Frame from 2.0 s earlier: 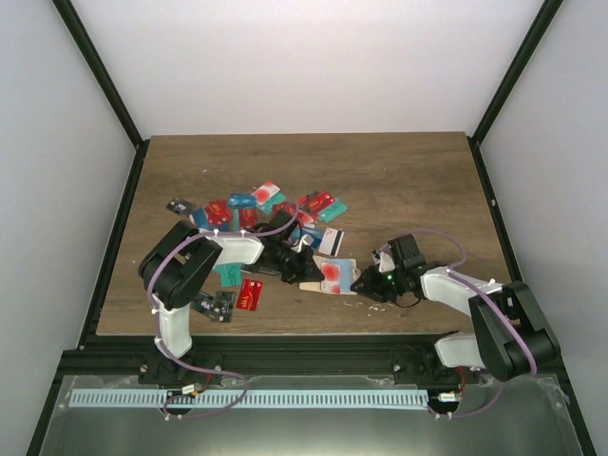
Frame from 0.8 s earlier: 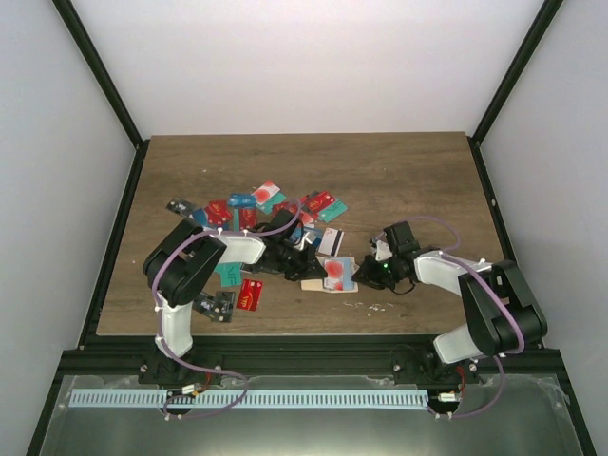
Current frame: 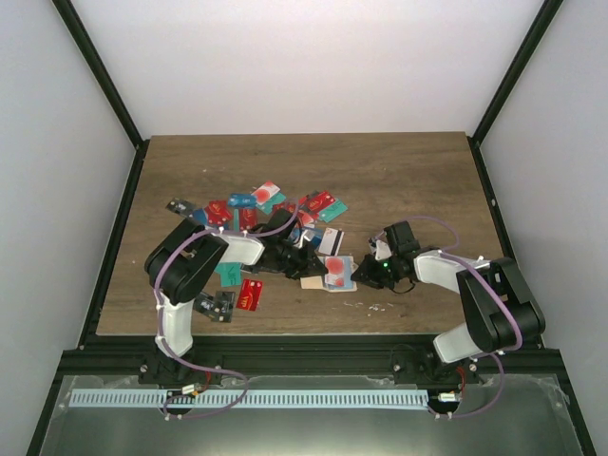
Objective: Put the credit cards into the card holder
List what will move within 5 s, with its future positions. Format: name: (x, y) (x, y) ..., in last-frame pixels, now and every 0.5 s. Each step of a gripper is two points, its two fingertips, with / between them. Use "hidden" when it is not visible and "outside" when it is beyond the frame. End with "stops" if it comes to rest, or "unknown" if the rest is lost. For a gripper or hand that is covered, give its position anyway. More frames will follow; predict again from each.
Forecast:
beige card holder: (329, 274) (327, 273) (324, 272) (322, 271) (319, 271) stops
white card with red circles: (334, 272) (336, 271) (333, 270) (329, 269) (324, 268) (320, 268) (328, 267) stops
robot's left gripper: (327, 272)/(327, 271) (329, 272)/(329, 272) (325, 271)/(325, 271) (319, 271)/(319, 270) (314, 271)/(314, 271) (312, 270)/(313, 270) (320, 271)/(321, 270) (322, 271)/(323, 270) (319, 273)/(326, 270) (313, 275)/(323, 273) (321, 266)/(321, 266)

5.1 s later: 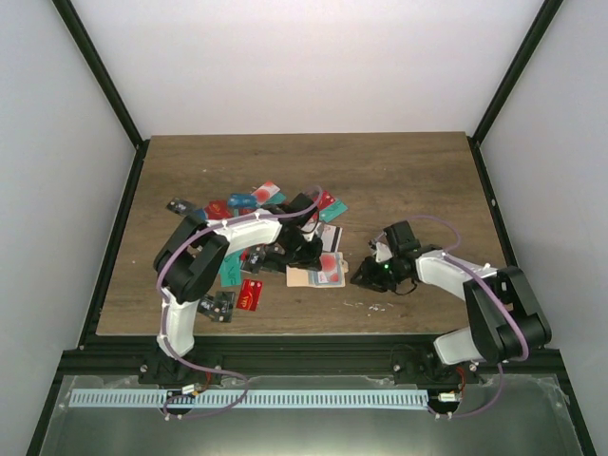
robot's left gripper: (319, 269)/(320, 269) (317, 270)/(318, 270) (317, 271)/(318, 271) (317, 271)/(318, 271) (317, 271)/(318, 271) (317, 271)/(318, 270) (310, 257)/(310, 257) (278, 252)/(279, 252) (246, 274)/(254, 271) (234, 284)/(249, 281) (225, 236)/(247, 233)
robot's right gripper: (351, 281)/(358, 284) (347, 275)/(355, 279) (338, 273)/(347, 278) (332, 273)/(340, 277) (330, 273)/(338, 277) (325, 269)/(334, 273) (317, 265)/(326, 269) (298, 263)/(307, 267) (286, 263)/(295, 266) (295, 278)/(304, 280) (302, 281)/(312, 283)

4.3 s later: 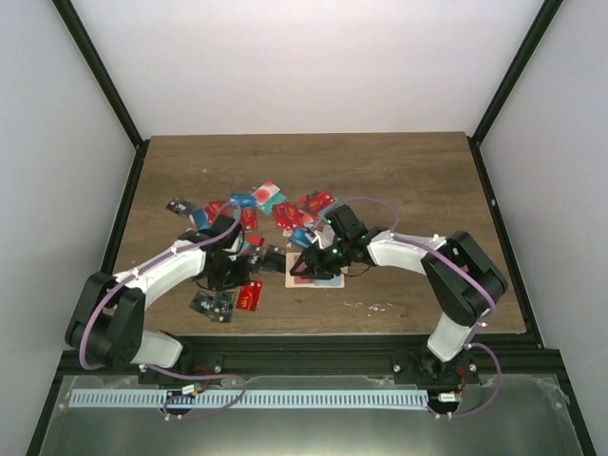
red VIP card: (249, 294) (249, 294) (249, 294) (249, 294) (251, 301) (250, 312) (248, 316) (248, 316) (251, 317) (258, 320) (274, 326)
teal card: hidden hidden (229, 274) (234, 284) (240, 299) (235, 306) (230, 309) (230, 309) (239, 311) (256, 314) (275, 320)
black card: (206, 305) (206, 305) (206, 305) (206, 305) (206, 305) (201, 305) (197, 305) (197, 305) (210, 306) (235, 309) (256, 315)
black card: (223, 307) (223, 307) (223, 307) (223, 307) (223, 307) (223, 307) (223, 307) (223, 307) (227, 308) (233, 309) (249, 314)
robot's left gripper: (236, 285)/(250, 282) (229, 247)/(251, 244) (225, 240)/(245, 239) (231, 268)/(249, 267) (253, 287)/(271, 287) (252, 302)/(272, 300) (200, 290)/(225, 278) (178, 300)/(199, 280) (196, 303)/(215, 289) (219, 305)/(239, 296) (248, 312)/(268, 304)
robot's right gripper: (291, 273)/(300, 276) (300, 282)/(310, 285) (305, 283)/(315, 285) (310, 290)/(320, 292) (319, 304)/(329, 307) stops

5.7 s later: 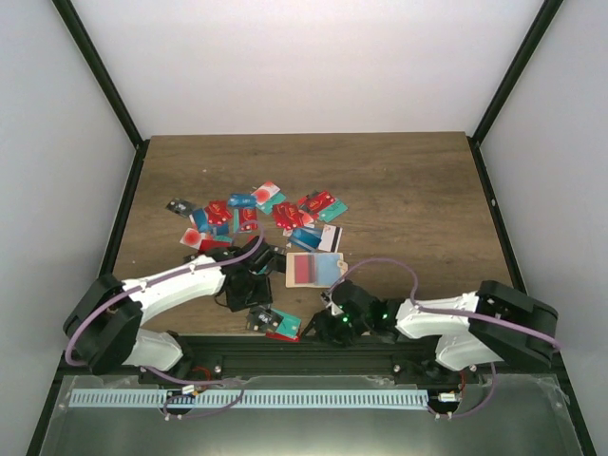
red VIP card: (283, 330) (281, 328) (278, 325) (282, 322) (297, 300) (313, 270) (325, 225) (328, 204) (322, 200) (319, 201) (311, 225)
teal card: (284, 323) (281, 322) (279, 321) (276, 317) stops
black card: (266, 318) (266, 318) (262, 317) (257, 314) (255, 312) stops
robot's left gripper: (249, 305)/(269, 300) (249, 303)/(270, 301) (247, 306)/(267, 305) (247, 305)/(267, 304) (253, 295)/(273, 293) (273, 261)/(292, 254) (297, 229)/(309, 218) (312, 212)/(319, 203) (318, 206)/(321, 201) (319, 207)/(319, 206) (311, 233)/(312, 232)
robot's right gripper: (301, 337)/(313, 341) (286, 336)/(296, 341) (288, 337)/(292, 338) (292, 333)/(292, 333) (306, 322)/(306, 322) (317, 278)/(318, 278) (326, 240)/(326, 240) (327, 222)/(327, 222) (322, 218)/(322, 218) (320, 218)/(319, 227) (321, 232)/(329, 243)

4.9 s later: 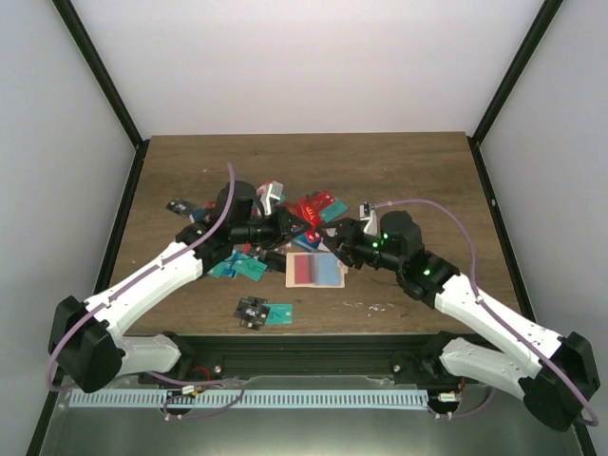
red VIP card: (311, 222) (314, 236) (315, 248) (310, 263) (308, 270) (314, 268) (318, 267) (321, 266) (324, 266) stops
robot's left gripper: (311, 227)/(311, 227) (313, 241)/(313, 241) (313, 249)/(314, 249) (308, 270)/(309, 270) (308, 273)/(309, 273) (312, 269)/(312, 269) (314, 268)/(315, 268) (318, 267)/(318, 267) (322, 268)/(323, 267) (322, 270)/(323, 269) (325, 271)/(327, 270)
robot's right gripper: (318, 227)/(324, 239) (338, 234)/(357, 247) (344, 246)/(368, 260) (342, 257)/(364, 271) (341, 261)/(361, 275) (340, 262)/(359, 275) (341, 266)/(354, 275) (340, 267)/(351, 274) (339, 266)/(352, 274) (346, 267)/(355, 271) (348, 270)/(352, 272)

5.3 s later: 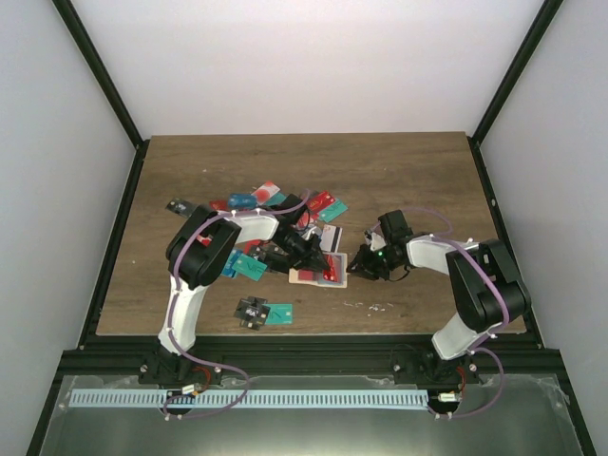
robot's left gripper: (327, 271)/(329, 269) (327, 271)/(332, 268) (322, 273)/(333, 267) (315, 275)/(333, 266) (303, 275)/(326, 267) (312, 265)/(316, 264) (314, 269)/(315, 268) stops
robot's right gripper: (348, 270)/(351, 272) (347, 270)/(351, 272) (347, 270)/(351, 272) (347, 267)/(351, 269) (346, 266)/(351, 268) (343, 258)/(353, 262) (341, 255)/(353, 259) (336, 254)/(348, 259) (325, 251)/(339, 256) (323, 253)/(336, 259) (323, 255)/(335, 260)

